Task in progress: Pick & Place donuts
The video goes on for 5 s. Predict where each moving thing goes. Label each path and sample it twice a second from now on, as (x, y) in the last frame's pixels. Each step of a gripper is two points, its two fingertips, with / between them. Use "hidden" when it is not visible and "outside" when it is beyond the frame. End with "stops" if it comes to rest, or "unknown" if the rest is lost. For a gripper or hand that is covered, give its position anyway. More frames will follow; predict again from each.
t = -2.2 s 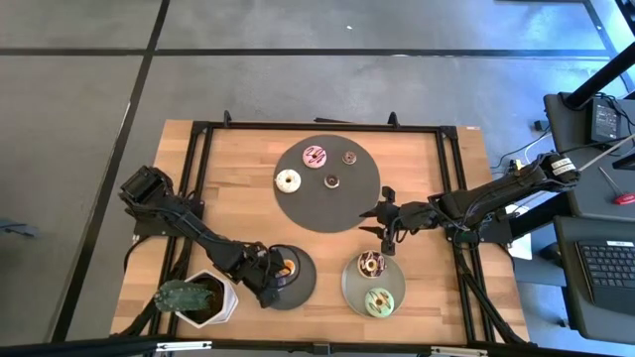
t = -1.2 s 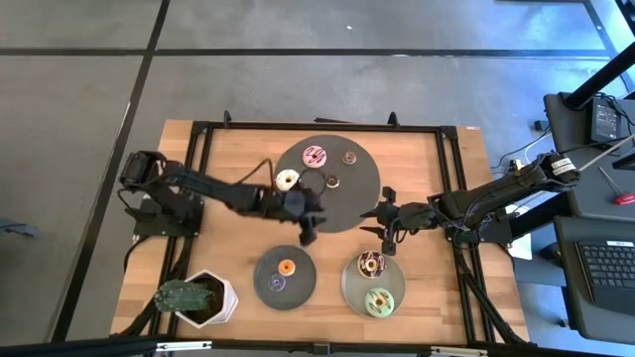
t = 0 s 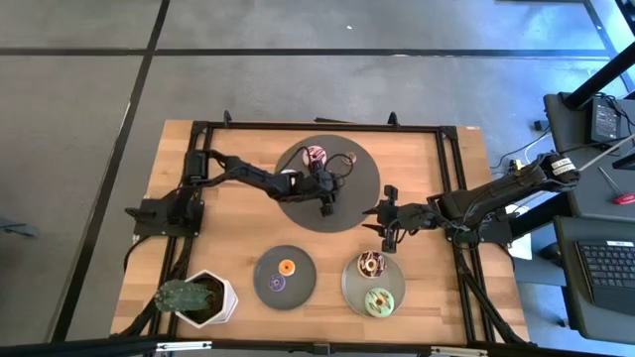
robot's left gripper: (336, 181)/(339, 190) (329, 176)/(333, 185) (327, 178)/(330, 185) (330, 185)/(330, 185) (316, 249)/(316, 249) (300, 285)/(300, 286) (295, 285)/(295, 286) stops

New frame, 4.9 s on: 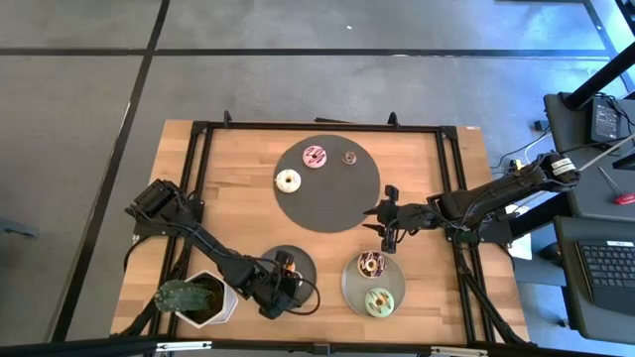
robot's left gripper: (295, 281)/(293, 287) (295, 280)/(293, 288) (295, 280)/(293, 288) (295, 280)/(293, 289) (295, 279)/(293, 289) (296, 279)/(294, 290) (310, 265)/(309, 276) (307, 225)/(310, 235) (287, 181)/(294, 187) stops

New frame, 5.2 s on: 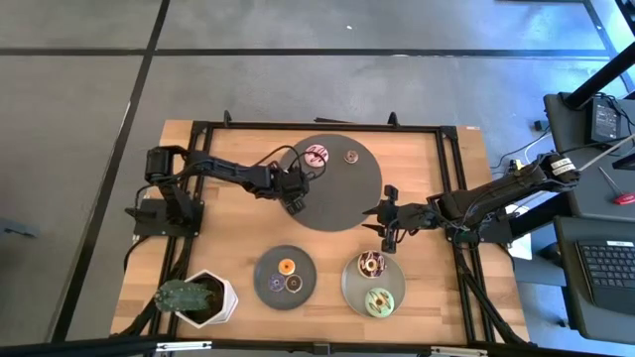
white frosted donut: hidden hidden (344, 235) (355, 256) (362, 281) (359, 284) stops
robot's left gripper: (290, 185)/(294, 191) (293, 188)/(294, 188) (333, 226)/(333, 226) (345, 264)/(345, 264) (360, 289)/(360, 289) (357, 292)/(357, 293) (353, 289)/(353, 291) (353, 289)/(354, 294) (356, 291)/(358, 301) (328, 242)/(331, 251) (317, 208)/(321, 215)
robot's right gripper: (362, 225)/(363, 214) (362, 225)/(363, 214) (365, 223)/(367, 213) (372, 229)/(372, 219) (372, 231)/(372, 221) (372, 231)/(373, 221) (372, 231)/(373, 221) (372, 232)/(373, 221) (372, 232)/(373, 221) (369, 227)/(370, 217) (365, 204)/(367, 194)

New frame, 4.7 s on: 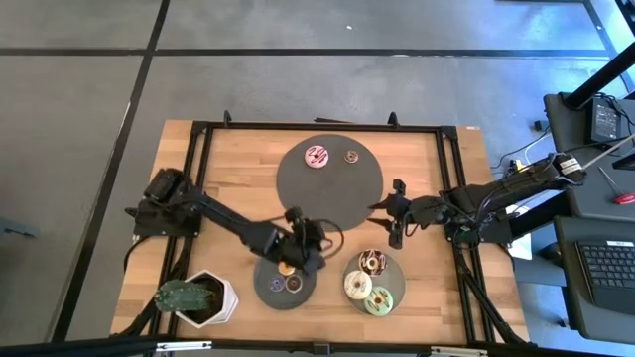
pink frosted donut: (316, 156) (316, 156) (316, 156) (316, 156) (316, 156) (316, 156) (317, 155) (324, 159) (346, 190) (358, 209) (358, 212)
robot's left gripper: (320, 228)/(324, 236) (318, 197)/(323, 204) (314, 185)/(319, 192) (316, 172)/(320, 178) (314, 161)/(316, 167) (313, 162)/(314, 168) (313, 162)/(314, 168) (314, 159)/(314, 159) (346, 193)/(346, 193) (350, 211)/(350, 211) (349, 214)/(349, 214)
robot's right gripper: (367, 219)/(368, 209) (364, 195)/(366, 185) (361, 198)/(363, 189) (354, 196)/(356, 187) (351, 195)/(353, 185) (351, 195)/(353, 185) (351, 195)/(353, 185) (351, 195)/(353, 185) (364, 192)/(366, 182) (372, 215)/(372, 206) (360, 222)/(359, 213)

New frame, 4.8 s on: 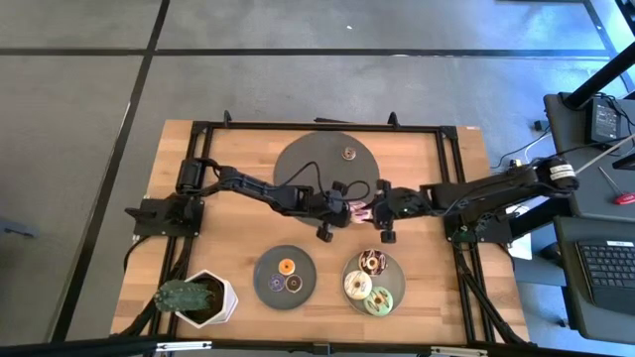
pink frosted donut: (358, 212) (357, 212) (356, 211) (355, 209) (358, 208) (379, 243) (392, 273) (393, 280) stops
robot's left gripper: (350, 214)/(350, 214) (349, 214)/(349, 214) (349, 214)/(349, 214) (350, 213)/(350, 214) (346, 211)/(344, 219) (334, 203)/(335, 210) stops
robot's right gripper: (362, 220)/(362, 210) (359, 224)/(359, 215) (357, 223)/(357, 217) (357, 217)/(357, 216) (362, 209)/(362, 209) (380, 245)/(380, 245) (401, 283)/(401, 283) (398, 286)/(398, 285) (398, 290)/(398, 285) (396, 305)/(395, 292) (396, 269)/(398, 258)

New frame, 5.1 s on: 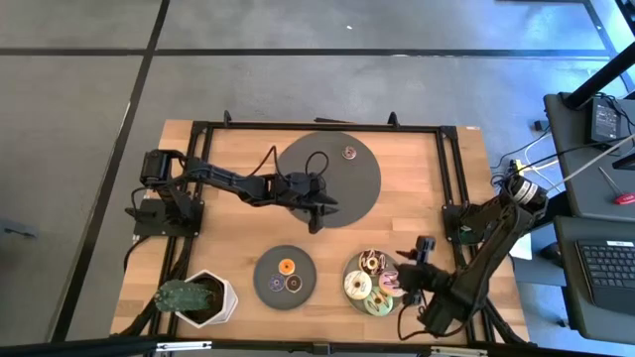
robot's left gripper: (337, 204)/(338, 210) (338, 202)/(339, 209) (344, 175)/(346, 181) (352, 162)/(355, 167) (352, 150)/(355, 155) (357, 157)/(360, 160) (351, 161)/(353, 166) (322, 168)/(324, 173) (311, 176)/(312, 180) (311, 186)/(313, 190) (311, 186)/(313, 190)
robot's right gripper: (395, 263)/(397, 251) (393, 238)/(397, 227) (384, 240)/(385, 228) (387, 231)/(387, 219) (385, 228)/(386, 217) (385, 225)/(386, 214) (376, 195)/(378, 185) (360, 161)/(363, 154) (346, 152)/(350, 146) (350, 155)/(355, 150) (352, 154)/(353, 152)

